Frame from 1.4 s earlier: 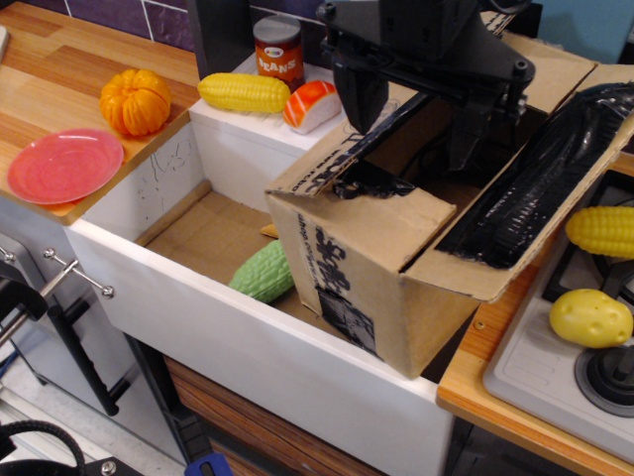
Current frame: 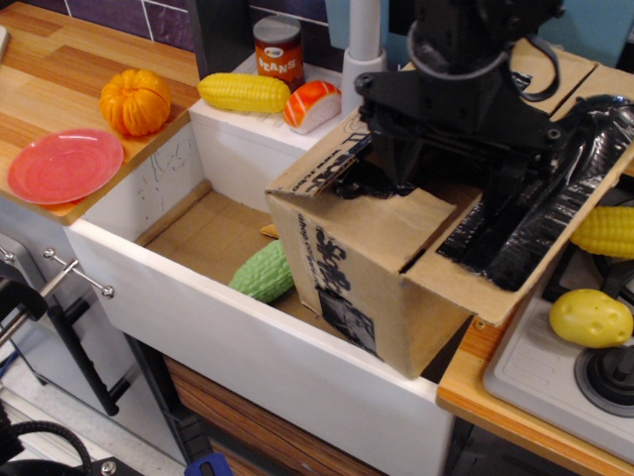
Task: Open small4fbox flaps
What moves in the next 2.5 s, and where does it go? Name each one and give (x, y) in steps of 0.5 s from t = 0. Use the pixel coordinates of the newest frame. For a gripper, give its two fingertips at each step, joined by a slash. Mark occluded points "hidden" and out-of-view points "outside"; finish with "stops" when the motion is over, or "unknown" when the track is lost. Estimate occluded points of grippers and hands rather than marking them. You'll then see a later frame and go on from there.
cardboard box with taped flaps: (438, 201) (435, 199) (430, 196) (431, 190) (429, 186) (426, 184)
black robot gripper: (399, 185)/(492, 217) (364, 185)/(454, 217) (326, 172)/(404, 204) (298, 145)/(368, 179) (258, 124)/(319, 163) (224, 125)/(278, 164)

